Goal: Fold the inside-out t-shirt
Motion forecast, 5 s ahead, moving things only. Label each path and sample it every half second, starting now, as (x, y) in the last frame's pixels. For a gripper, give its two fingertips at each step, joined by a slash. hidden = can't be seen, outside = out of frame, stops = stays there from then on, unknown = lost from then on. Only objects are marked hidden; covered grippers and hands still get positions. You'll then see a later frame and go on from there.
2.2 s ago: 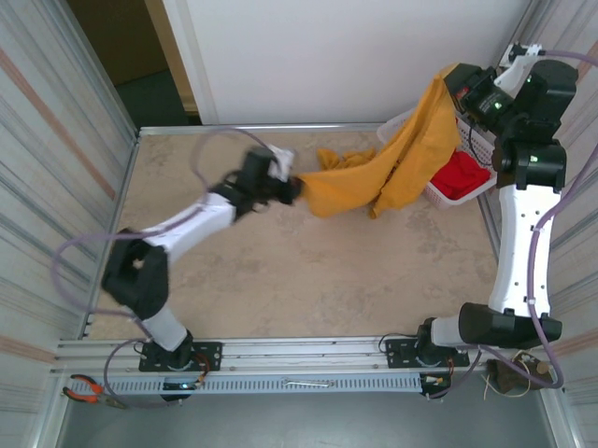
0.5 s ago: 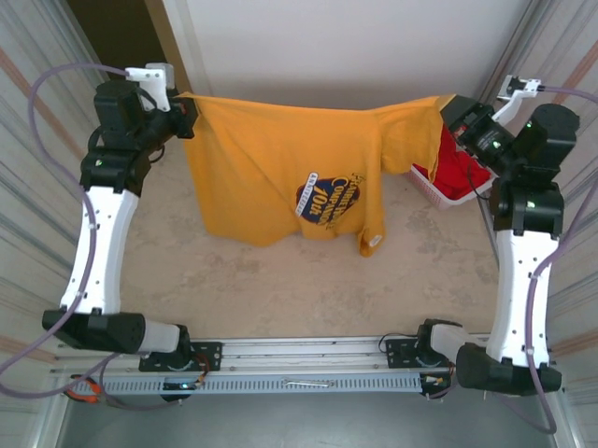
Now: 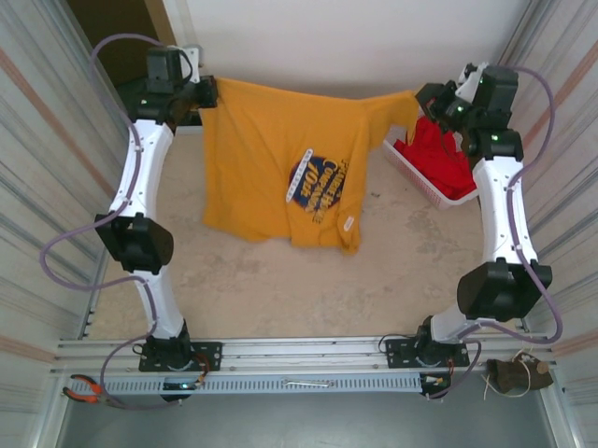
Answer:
orange t-shirt: (292, 157) (309, 157) (310, 201) (309, 208) (310, 211) (309, 205) (305, 195) (306, 154) (309, 142) (298, 153) (307, 102)
robot's left gripper: (212, 86)/(213, 86) (212, 143)/(212, 143) (225, 259)/(226, 259) (219, 257)/(219, 256) (217, 254)/(217, 254) (217, 251)/(217, 251) (210, 239)/(211, 239) (175, 125)/(176, 125) (150, 91)/(151, 91) (187, 102)/(187, 102) (160, 63)/(161, 63)
robot's right gripper: (418, 92)/(418, 92) (394, 140)/(394, 141) (371, 265)/(371, 265) (358, 266)/(376, 273) (393, 288)/(408, 299) (383, 285)/(396, 295) (393, 264)/(393, 264) (441, 112)/(441, 112) (520, 39)/(520, 40) (446, 49)/(446, 49) (478, 0)/(478, 1)

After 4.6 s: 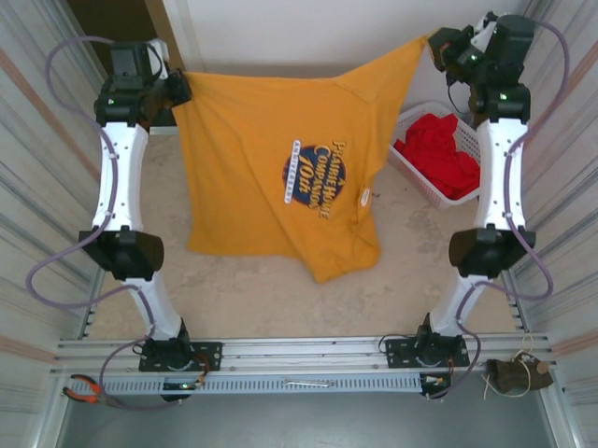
orange t-shirt: (293, 157) (312, 82) (315, 181) (306, 215) (305, 213) (303, 211) (301, 209) stops
robot's left gripper: (184, 85)/(184, 85) (160, 80)/(160, 80) (207, 241)/(208, 241) (214, 278)/(215, 277) (207, 257)/(209, 256) (202, 245)/(213, 241) (198, 254)/(216, 246) (198, 272)/(216, 264) (197, 264)/(216, 256) stops
robot's right gripper: (432, 36)/(432, 36) (476, 28)/(476, 28) (410, 235)/(410, 235) (414, 277)/(414, 277) (404, 244)/(405, 244) (387, 198)/(396, 210) (373, 227)/(388, 237) (359, 258)/(373, 267) (360, 262)/(360, 263) (355, 217)/(355, 217) (338, 196)/(350, 204)

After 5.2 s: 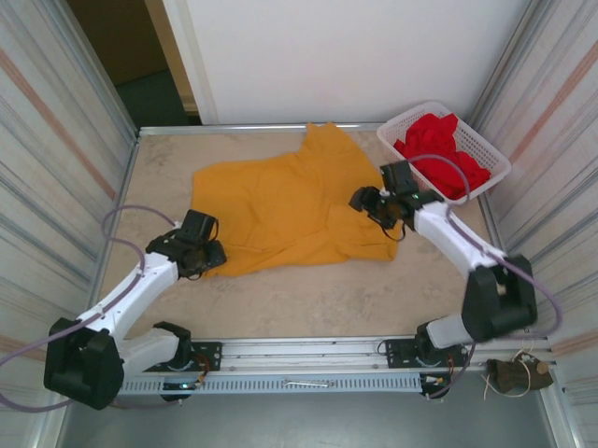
orange t-shirt: (299, 206) (299, 206) (299, 207) (308, 212) (310, 214) (310, 215) (311, 215) (314, 213) (315, 215) (317, 216) (318, 219)
robot's left gripper: (199, 263)/(218, 256) (208, 256)/(228, 252) (213, 256)/(214, 255) (200, 237)/(203, 236) (202, 246)/(220, 238) (208, 255)/(227, 250) (217, 249)/(221, 248) (190, 231)/(206, 224) (197, 268)/(216, 257) (211, 261)/(211, 261) (196, 267)/(196, 267)
robot's right gripper: (355, 204)/(372, 215) (377, 239)/(393, 250) (387, 254)/(387, 254) (403, 262)/(403, 262) (405, 267)/(405, 267) (405, 267)/(405, 267) (405, 268)/(405, 268) (412, 269)/(412, 269) (412, 270)/(412, 270) (413, 270)/(413, 270) (423, 273)/(423, 273)

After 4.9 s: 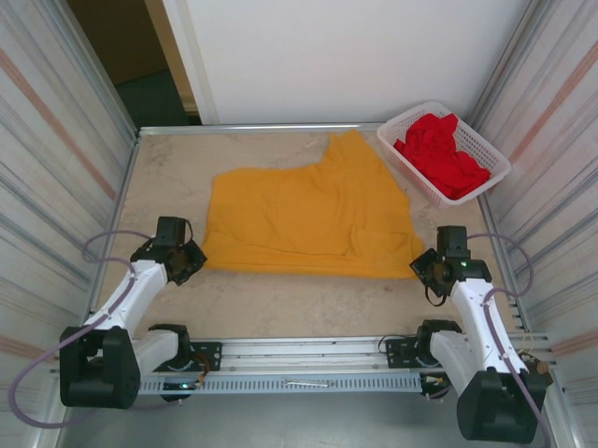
orange t-shirt: (318, 217) (318, 225) (319, 227) (319, 227) (319, 227) (317, 225) (317, 224) (317, 225) (317, 225) (313, 230) (311, 234)
robot's left gripper: (197, 263)/(197, 263) (185, 271)/(200, 258) (200, 247)/(217, 238) (199, 247)/(216, 238) (198, 248)/(216, 239) (198, 250)/(216, 241) (198, 249)/(216, 241) (203, 249)/(220, 240) (221, 268)/(239, 260) (209, 272)/(225, 261) (194, 259)/(216, 244)
robot's right gripper: (421, 271)/(421, 272) (419, 269)/(430, 283) (418, 230)/(432, 244) (375, 225)/(392, 232) (356, 232)/(370, 235) (362, 224)/(362, 224) (360, 217)/(373, 220) (398, 258)/(415, 267) (403, 279)/(412, 285) (417, 284)/(418, 284) (410, 258)/(426, 273)

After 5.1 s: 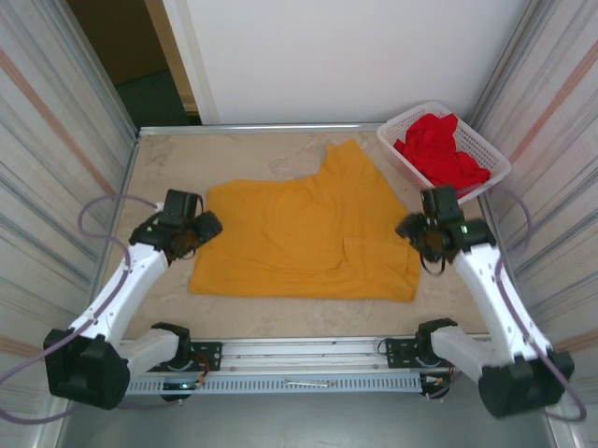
robot's left gripper: (190, 241)/(213, 226) (195, 188)/(219, 178) (195, 185)/(217, 175) (198, 186)/(220, 176) (197, 189)/(219, 179) (197, 194)/(218, 183) stops
robot's right gripper: (403, 231)/(420, 245) (358, 146)/(375, 152) (346, 148)/(364, 151) (344, 148)/(361, 151) (348, 153)/(350, 154) (351, 155)/(363, 158) (356, 183)/(369, 186) (367, 146)/(385, 152) (367, 161)/(385, 166) (366, 163)/(384, 166) (366, 168)/(384, 171)

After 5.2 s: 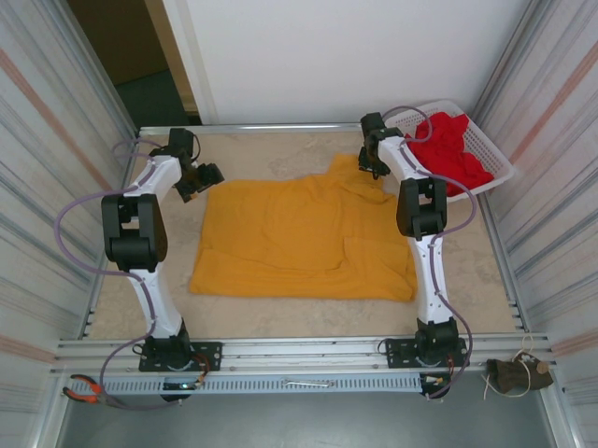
orange t-shirt: (309, 236) (309, 236) (309, 236) (309, 236) (310, 230) (309, 233) (309, 240) (307, 253) stops
robot's left gripper: (197, 194)/(218, 182) (203, 187)/(220, 177) (209, 188)/(222, 182) (217, 188)/(218, 188) (217, 171)/(217, 171) (210, 182)/(210, 182) (201, 191)/(202, 190) (200, 210)/(200, 210) (189, 220)/(203, 211) (204, 207)/(222, 196) (217, 213)/(234, 202)
robot's right gripper: (369, 169)/(379, 171) (372, 170)/(372, 170) (372, 170)/(372, 170) (371, 169)/(372, 169) (374, 145)/(374, 145) (387, 164)/(387, 164) (394, 189)/(394, 189) (394, 228)/(394, 228) (375, 254)/(390, 260) (371, 242)/(389, 249) (359, 249)/(365, 250)

